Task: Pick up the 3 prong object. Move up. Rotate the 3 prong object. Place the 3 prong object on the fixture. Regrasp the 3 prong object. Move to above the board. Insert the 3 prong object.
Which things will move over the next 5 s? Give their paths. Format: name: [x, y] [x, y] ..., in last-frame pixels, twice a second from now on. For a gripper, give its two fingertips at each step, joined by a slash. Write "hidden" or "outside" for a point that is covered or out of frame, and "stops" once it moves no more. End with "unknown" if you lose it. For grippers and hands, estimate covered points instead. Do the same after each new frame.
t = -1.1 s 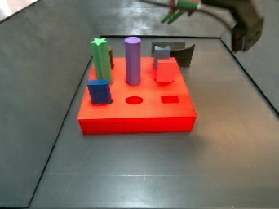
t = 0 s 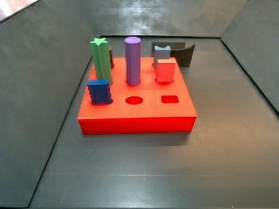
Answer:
green three-prong object: hidden hidden hidden [142, 3] [143, 4] [144, 4] [143, 6] [142, 10] [139, 15] [135, 21] [135, 24]
gripper: outside outside outside outside outside outside outside outside outside [142, 15]/[132, 10] [141, 22]/[132, 17]

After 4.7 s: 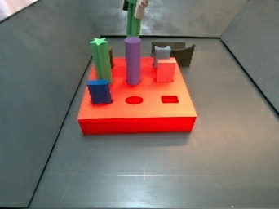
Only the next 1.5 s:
green three-prong object: [134, 23] [136, 25] [136, 29] [135, 36]
gripper: [139, 18]/[129, 13] [142, 24]/[133, 18] [142, 29]/[132, 24] [139, 38]/[130, 33]

